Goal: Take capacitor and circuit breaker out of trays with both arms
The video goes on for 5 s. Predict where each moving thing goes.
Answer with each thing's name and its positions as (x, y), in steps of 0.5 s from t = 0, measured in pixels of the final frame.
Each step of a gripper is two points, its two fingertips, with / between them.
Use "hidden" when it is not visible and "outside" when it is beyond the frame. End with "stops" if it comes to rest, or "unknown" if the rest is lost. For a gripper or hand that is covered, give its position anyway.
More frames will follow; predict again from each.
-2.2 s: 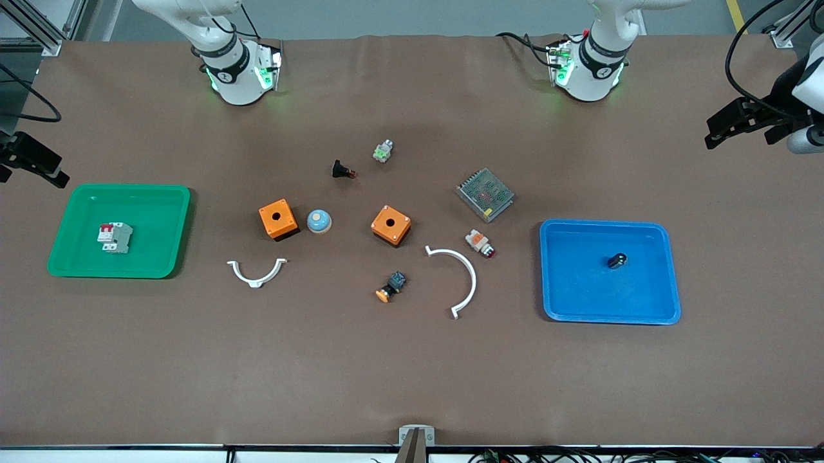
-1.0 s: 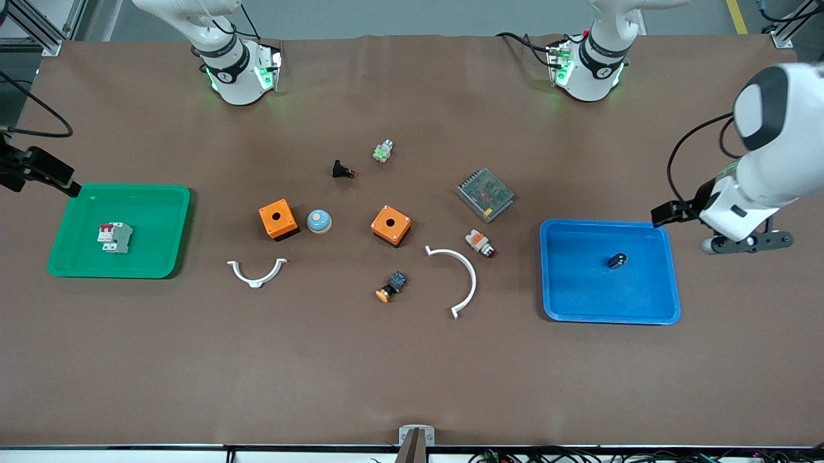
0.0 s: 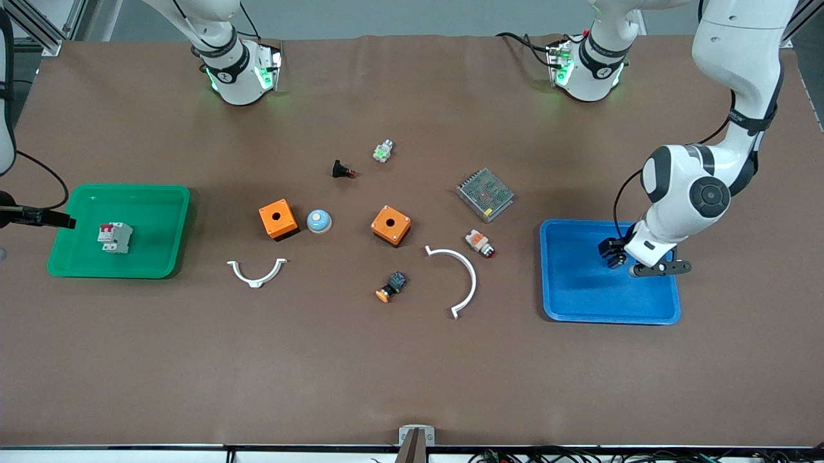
white and red circuit breaker: (115, 237) (115, 237) (115, 237) (115, 237) (103, 234) (104, 228) (164, 236) (248, 253) (313, 267) (321, 268) (325, 266)
small black capacitor: (617, 260) (617, 260) (617, 260) (617, 260) (620, 262) (626, 256) (592, 240) (531, 224) (476, 211) (445, 208) hidden
robot's left gripper: (605, 256)/(635, 253) (604, 257)/(625, 255) (608, 260)/(623, 258) (612, 262)/(624, 261) (615, 265)/(627, 264) (624, 261)/(638, 260) (585, 247)/(598, 244) (520, 228)/(533, 224) (467, 216)/(479, 211) (443, 210)/(454, 206) (426, 215)/(436, 210)
robot's right gripper: (33, 220)/(74, 224) (69, 224)/(104, 225) (89, 233)/(120, 232) (106, 235)/(121, 234) (104, 232)/(117, 232) (64, 221)/(81, 219) (173, 229)/(191, 228) (266, 250)/(282, 250) (310, 262)/(325, 264) (315, 261)/(330, 263) (318, 260)/(333, 261)

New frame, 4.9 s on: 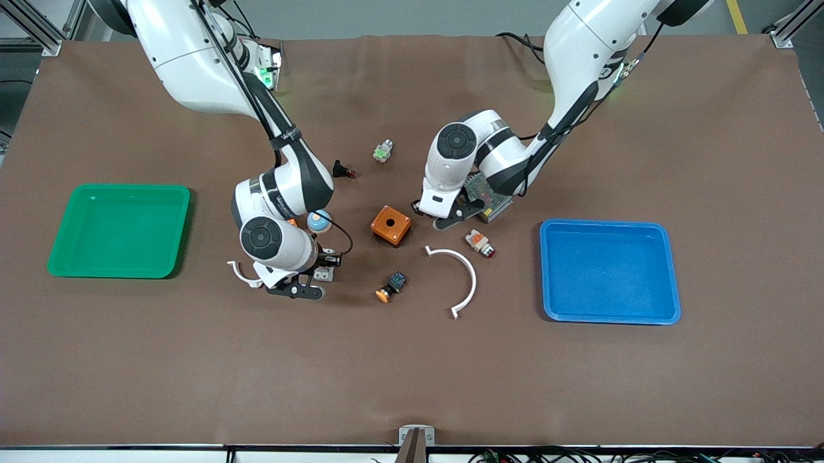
robot's left gripper: (427, 213)/(438, 208) (425, 218)/(437, 212) (436, 233)/(465, 215) (545, 258)/(583, 234) (645, 217)/(698, 199) (723, 176)/(781, 166) (724, 164)/(782, 154) (733, 160)/(790, 151) (733, 157)/(791, 147) stops
robot's right gripper: (318, 260)/(332, 262) (303, 246)/(335, 249) (217, 173)/(260, 179) (118, 148)/(161, 151) (68, 157)/(110, 158) (53, 157)/(101, 158) (57, 162)/(107, 164) (24, 168)/(78, 173) (4, 169)/(60, 175) stops

